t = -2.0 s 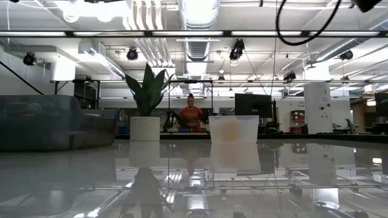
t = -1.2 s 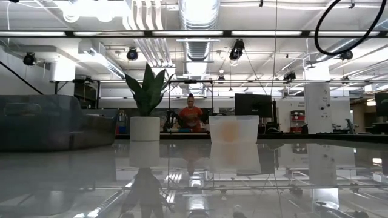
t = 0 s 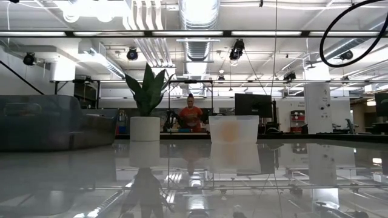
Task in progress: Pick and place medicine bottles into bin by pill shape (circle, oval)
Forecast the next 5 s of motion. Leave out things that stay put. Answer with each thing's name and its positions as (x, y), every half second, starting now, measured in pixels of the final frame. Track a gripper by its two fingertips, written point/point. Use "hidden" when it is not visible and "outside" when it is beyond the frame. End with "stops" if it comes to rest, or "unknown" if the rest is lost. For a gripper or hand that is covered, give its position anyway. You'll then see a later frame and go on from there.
amber pill bottle: hidden hidden hidden hidden hidden hidden (302, 41) (268, 54) (254, 82) (244, 102) (241, 116)
robot's right gripper: outside outside outside outside outside outside (293, 24)/(303, 40) (263, 42)/(270, 53) (245, 73)/(250, 77) (239, 93)/(244, 95) (237, 109)/(241, 111)

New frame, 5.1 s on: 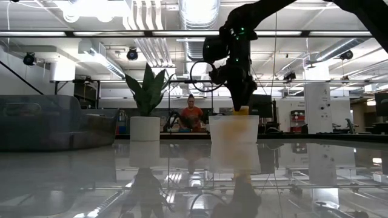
amber pill bottle: (241, 119) (240, 129) stops
robot's left gripper: outside outside outside outside outside outside outside (321, 29)/(347, 12) outside outside outside
robot's right gripper: (237, 111)/(241, 112) (236, 112)/(242, 113) (243, 94)/(249, 97) (255, 46)/(254, 58) (286, 1)/(270, 18) outside outside outside outside/(311, 2) outside/(313, 10) outside/(315, 11)

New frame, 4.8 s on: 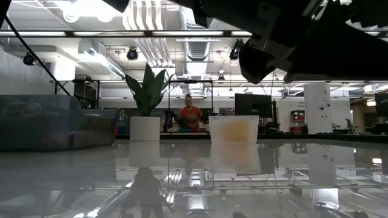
pink pill bottle: hidden hidden hidden hidden (181, 30) (138, 66) (94, 103) (96, 121) (97, 127) stops
robot's left gripper: outside outside outside (362, 47)/(385, 39) (196, 19)/(198, 16) (107, 70)/(111, 69) (96, 90)/(101, 88) (101, 107)/(106, 107) (100, 109)/(108, 109) (104, 103)/(110, 103) (119, 61)/(124, 56)
robot's right gripper: outside/(315, 12) outside/(314, 10) outside/(314, 10) outside/(310, 5) outside outside stops

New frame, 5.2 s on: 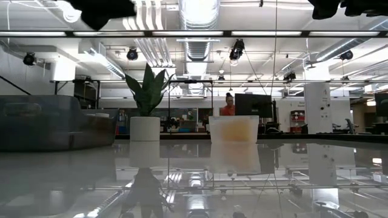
robot's left gripper: (135, 17)/(133, 10) (117, 9)/(117, 9) (108, 22)/(108, 22) (99, 39)/(99, 39) (97, 46)/(97, 46) (99, 52)/(98, 52) (100, 58)/(100, 58) (101, 63)/(101, 63) (101, 67)/(101, 67) stops
robot's right gripper: outside outside outside (318, 13)/(310, 15) (311, 24)/(305, 25) (306, 27)/(301, 34) (306, 40)/(301, 45) (308, 62)/(302, 66) (300, 67)/(297, 71) stops

